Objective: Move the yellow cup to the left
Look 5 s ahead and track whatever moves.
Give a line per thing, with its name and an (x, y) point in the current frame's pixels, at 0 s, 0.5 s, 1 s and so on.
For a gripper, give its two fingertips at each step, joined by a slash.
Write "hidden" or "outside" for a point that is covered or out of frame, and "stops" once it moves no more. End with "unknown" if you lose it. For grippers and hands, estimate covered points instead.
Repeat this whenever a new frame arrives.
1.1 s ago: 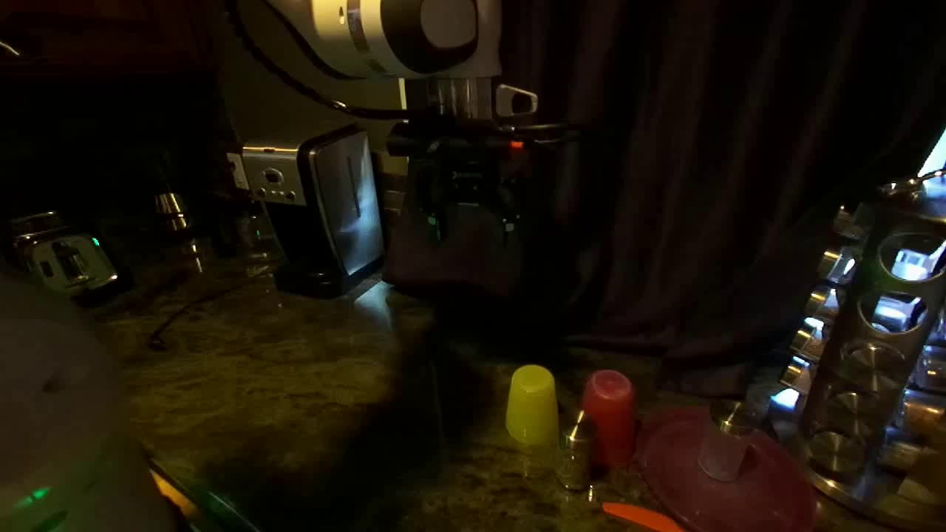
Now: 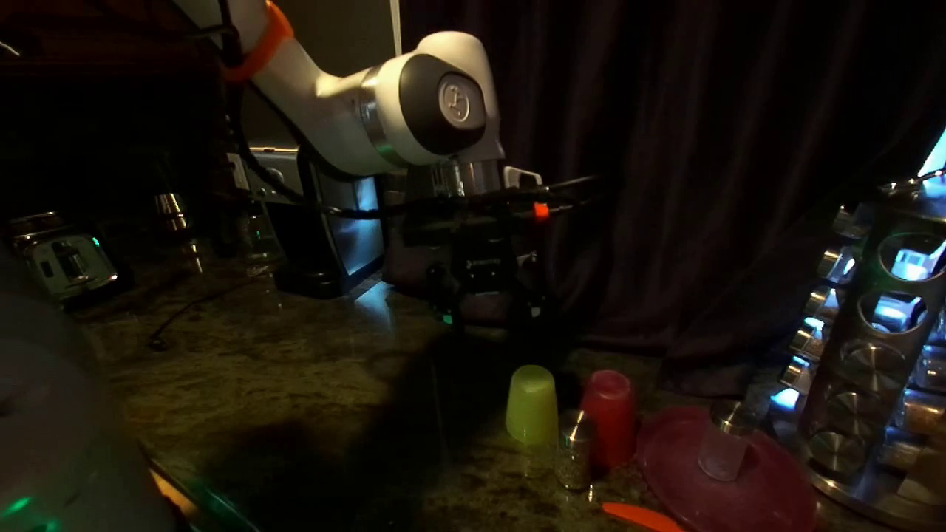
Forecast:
yellow cup: (532, 405) (532, 405) (532, 405) (532, 405) (533, 404) (534, 400) (519, 377) (470, 309) (416, 279) (359, 267) (304, 285)
gripper: (530, 335)/(464, 341) (560, 353)/(495, 365) (553, 358)/(488, 362) (555, 378)/(492, 372) (559, 393)/(501, 386) (558, 396)/(514, 390) (553, 375)/(510, 372) (503, 293)/(465, 301) (414, 261)/(380, 271) (363, 253)/(330, 261) (332, 274)/(297, 279)

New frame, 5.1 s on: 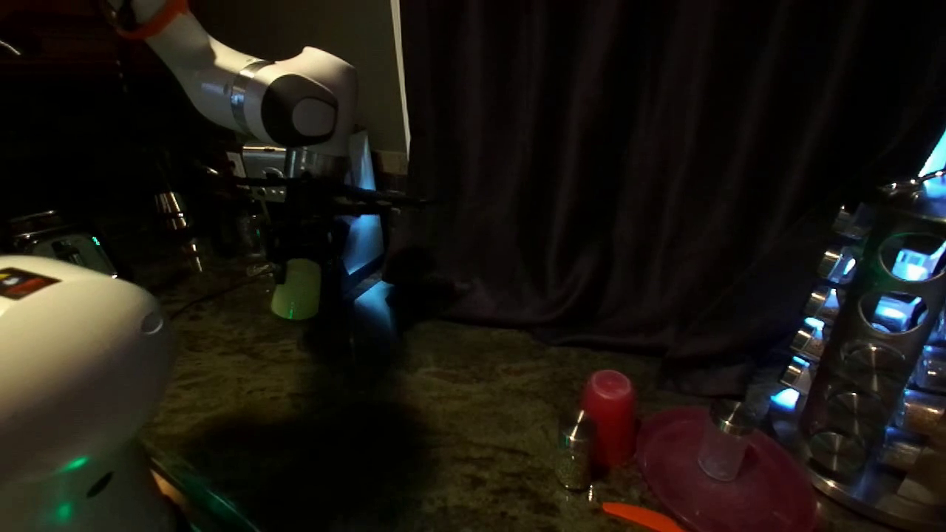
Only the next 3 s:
yellow cup: (297, 288) (245, 301) (258, 307) (275, 313) (286, 323) stops
gripper: (319, 278)/(285, 283) (262, 293)/(229, 295) (273, 294)/(241, 296) (291, 296)/(255, 298) (308, 288)/(257, 293) (295, 266)/(242, 269) (285, 260)/(224, 262)

